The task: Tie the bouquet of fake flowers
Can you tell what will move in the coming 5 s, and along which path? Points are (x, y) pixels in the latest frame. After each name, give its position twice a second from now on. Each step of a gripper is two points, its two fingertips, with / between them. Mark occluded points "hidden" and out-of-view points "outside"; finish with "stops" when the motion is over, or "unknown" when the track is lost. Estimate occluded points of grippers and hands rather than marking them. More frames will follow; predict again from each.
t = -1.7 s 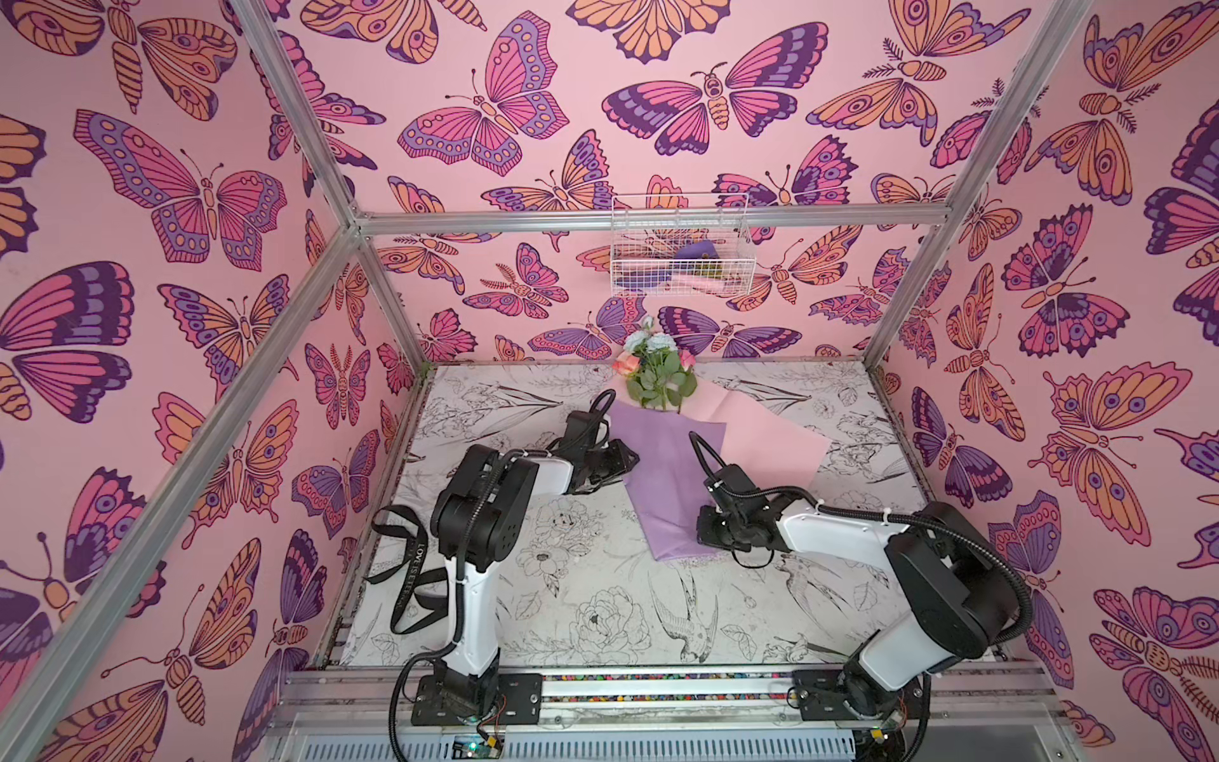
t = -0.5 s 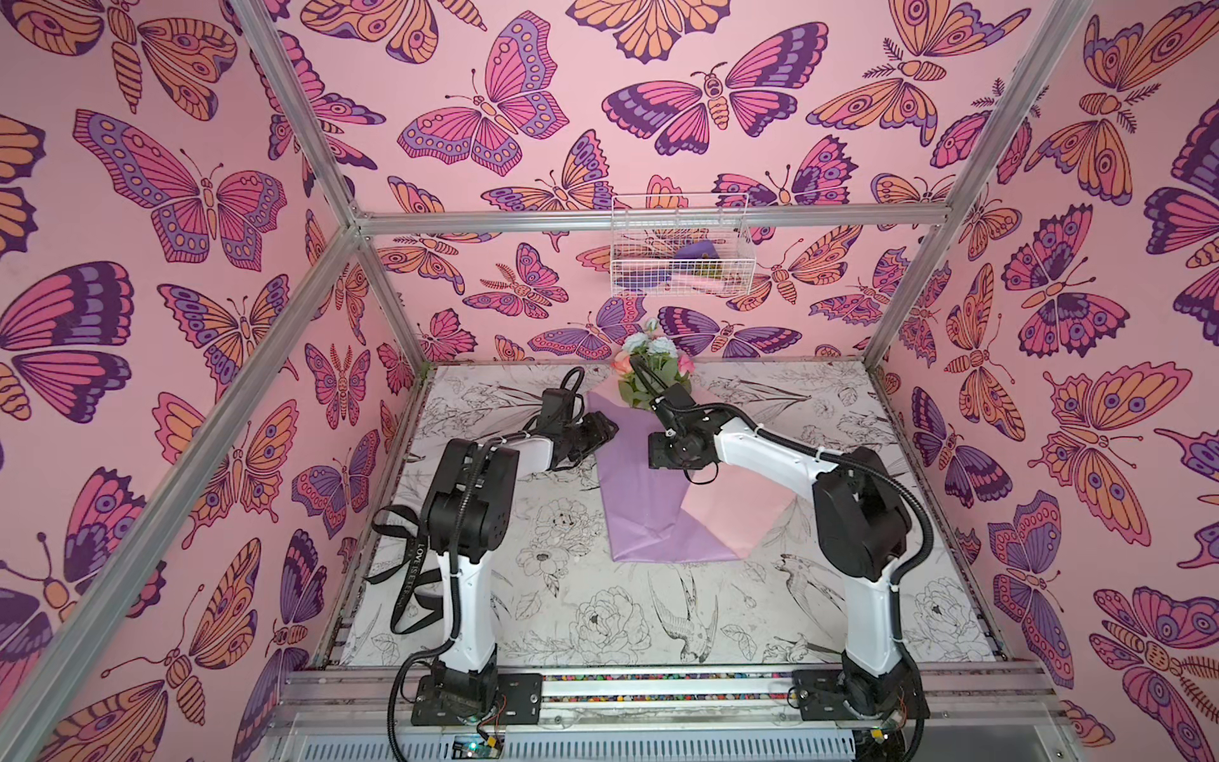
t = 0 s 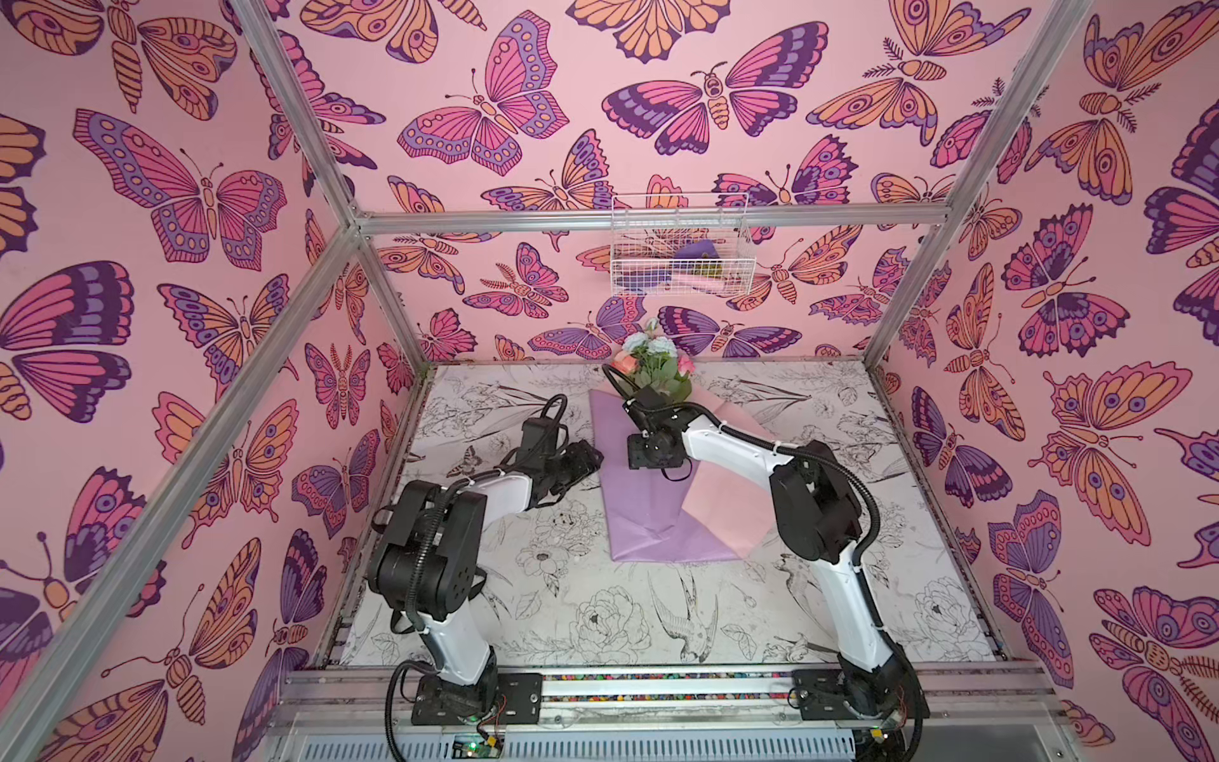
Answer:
flower bouquet in purple and pink paper: (676, 463) (676, 466) (681, 500) (682, 518) stops
robot's left gripper: (582, 471)/(603, 456) (602, 495)/(617, 485) (586, 508)/(601, 497) (581, 501)/(597, 491) (642, 547)/(656, 545) (683, 559)/(695, 560) (694, 563)/(706, 565) stops
robot's right gripper: (632, 459)/(659, 458) (642, 472)/(650, 471) (652, 506)/(655, 506) (650, 532)/(669, 528) (687, 518)/(713, 518) (746, 570)/(772, 580) (755, 590)/(776, 607) (755, 607)/(776, 625) (739, 571)/(760, 587) (750, 544)/(776, 559) (746, 516)/(763, 525)

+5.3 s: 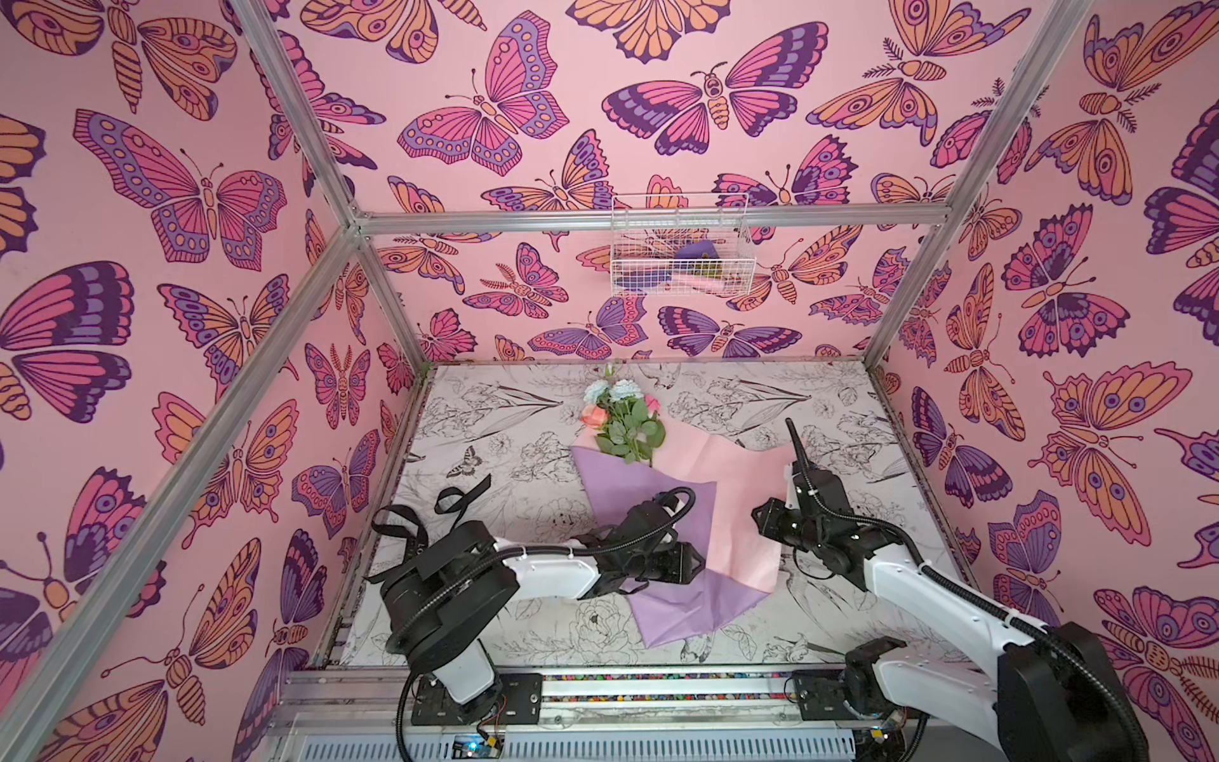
flower bouquet in purple and pink paper: (680, 511) (677, 508) (665, 503) (649, 505) (643, 507) stops
robot's left gripper: (689, 563)/(705, 565) (678, 573)/(688, 574) (677, 577)/(686, 578) (678, 576)/(686, 578) (667, 578)/(676, 579) (627, 572)/(635, 571) (618, 574)/(624, 572) (610, 574)/(617, 571) (567, 528)/(590, 510) (581, 496)/(606, 479) (592, 486)/(612, 472)
robot's right gripper: (752, 513)/(760, 516) (753, 511)/(754, 512) (713, 505)/(714, 505) (671, 507)/(672, 507) (655, 512)/(655, 512) (646, 517)/(647, 517) (627, 523)/(627, 523) (625, 532)/(631, 531) stops

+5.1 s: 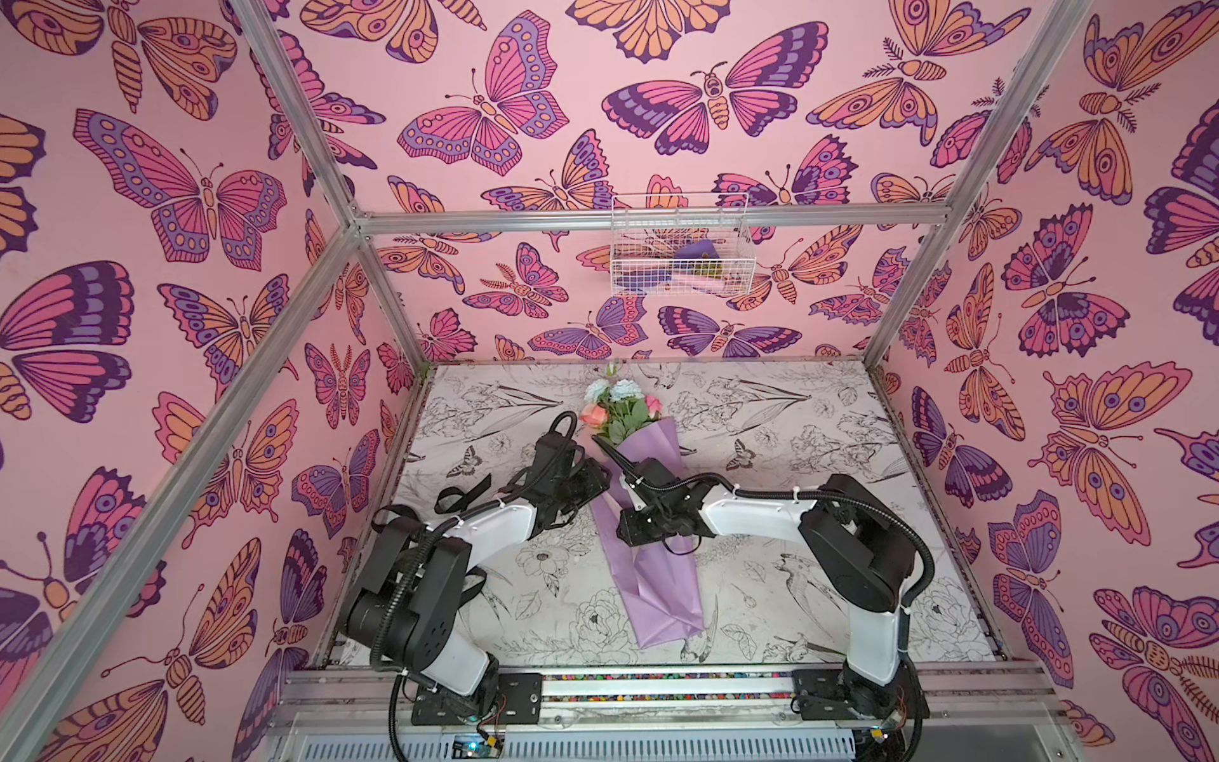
robot's left gripper: (594, 485)/(611, 473) (598, 483)/(599, 483) (595, 484)/(596, 483) (595, 487)/(596, 487) (585, 487)/(591, 485) (573, 502)/(589, 494) (625, 553)/(640, 548) (637, 591)/(650, 588) stops
robot's right gripper: (617, 534)/(630, 531) (617, 535)/(635, 531) (644, 567)/(651, 567) (655, 606)/(659, 607) (651, 609)/(655, 609) (652, 608)/(655, 609) (655, 607)/(658, 607) (654, 606)/(657, 607) (667, 600)/(675, 601) (687, 616)/(689, 617) (689, 623)/(690, 624)

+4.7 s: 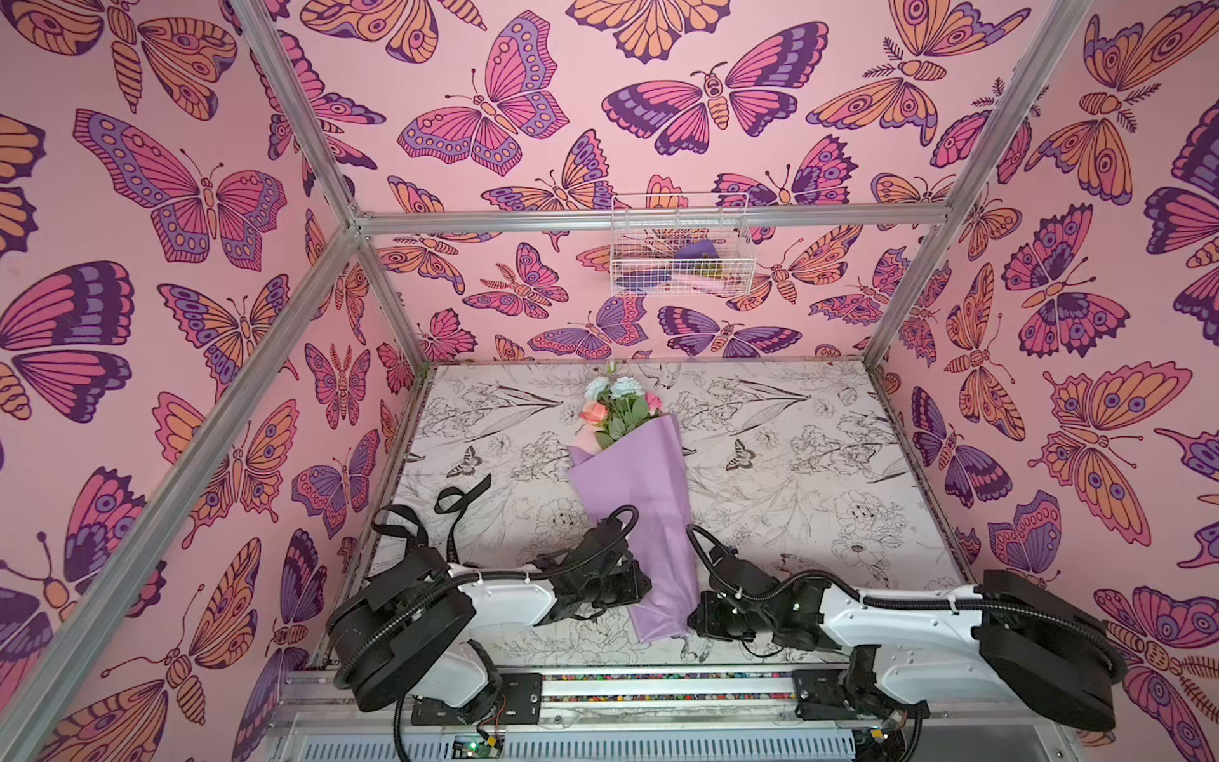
robot's right gripper: (688, 623)/(690, 623) (698, 623)/(699, 624) (691, 583)/(696, 584) (672, 550)/(674, 551) (664, 516)/(666, 518) (658, 496)/(660, 498) (665, 504)/(666, 506) (665, 498)/(666, 499) (664, 460)/(665, 461) (673, 426)/(674, 427) (676, 415)/(679, 420)

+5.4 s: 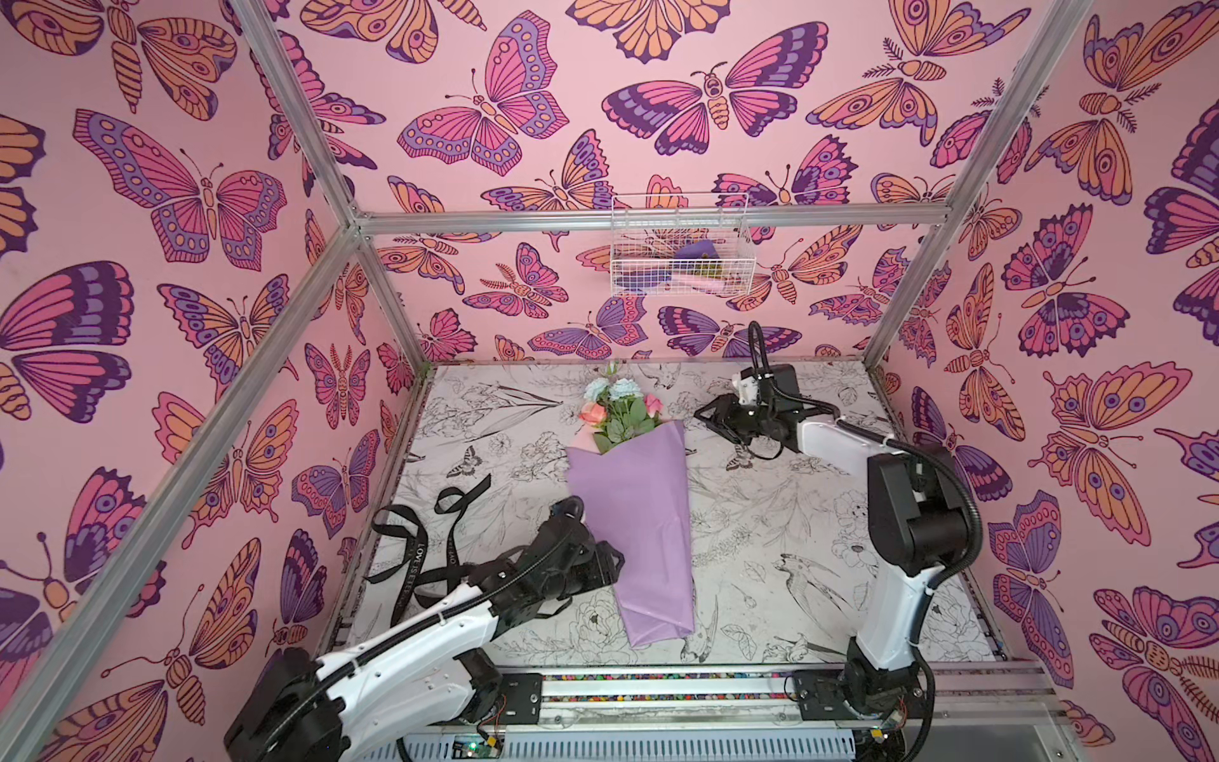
flower bouquet in purple and pink paper: (636, 505) (636, 505) (636, 505) (634, 503) (634, 503) (664, 497) (743, 486) (802, 480) (825, 476) stops
robot's left gripper: (596, 566)/(622, 558) (557, 531)/(596, 513) (578, 530)/(603, 517) (592, 521)/(597, 519) (595, 520)/(598, 519) (589, 514)/(599, 508) (567, 511)/(586, 501) (549, 522)/(588, 503) (541, 529)/(581, 509) (537, 533)/(578, 512) (523, 533)/(567, 514)
robot's right gripper: (695, 414)/(706, 424) (699, 478)/(720, 489) (674, 505)/(698, 514) (645, 494)/(665, 503) (640, 493)/(651, 498) (665, 495)/(666, 495) (758, 487)/(758, 487) (822, 478)/(822, 478) (838, 472)/(859, 485) (857, 457)/(902, 482) (861, 457)/(907, 486)

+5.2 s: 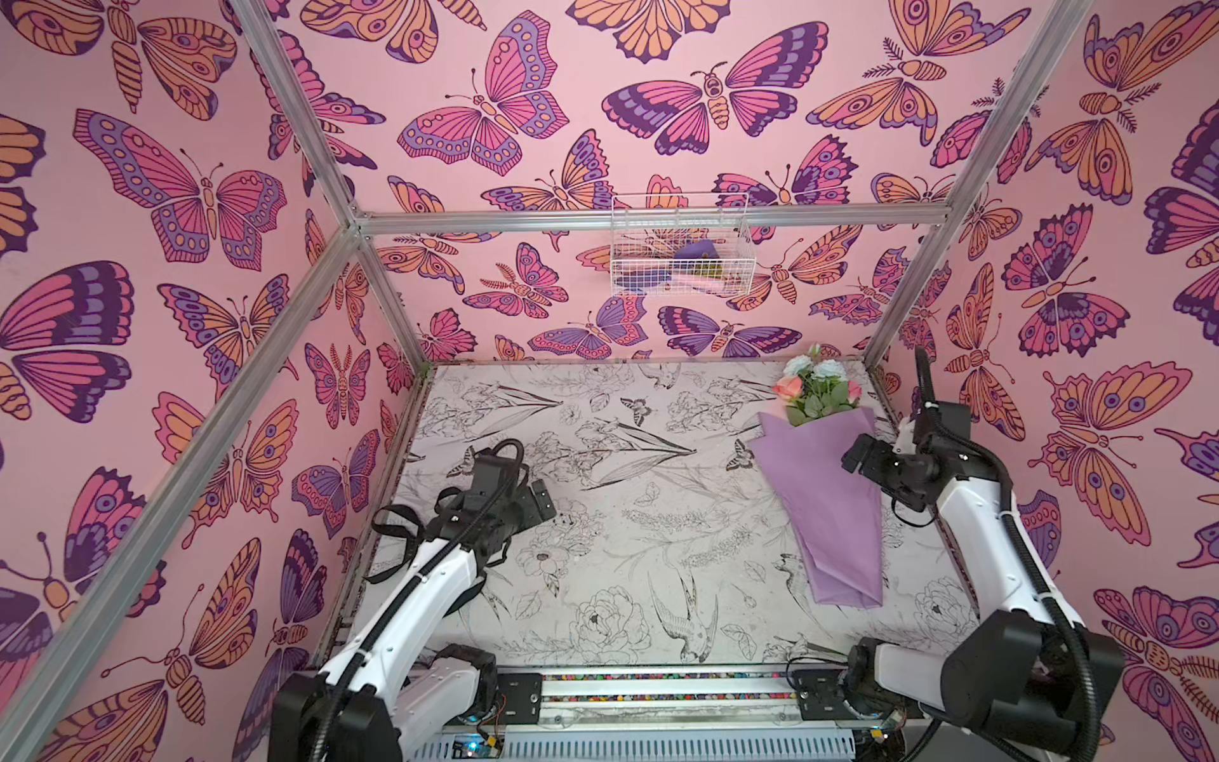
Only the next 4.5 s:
black ribbon: (427, 556) (427, 556) (427, 556) (429, 558) (450, 558) (503, 551) stops
robot's left gripper: (500, 517)/(545, 497) (477, 482)/(513, 472) (461, 498)/(492, 492) (480, 500)/(482, 499) (559, 499)/(560, 499) (688, 513)/(699, 516) (577, 519)/(624, 516) (467, 549)/(506, 512) (461, 563)/(496, 521) (460, 565)/(496, 523)
robot's right gripper: (843, 457)/(888, 485) (812, 456)/(857, 478) (819, 457)/(866, 479) (824, 457)/(872, 481) (823, 463)/(869, 487) (785, 472)/(828, 488) (711, 532)/(750, 523) (633, 541)/(663, 516) (604, 545)/(627, 521) (621, 522)/(622, 522)

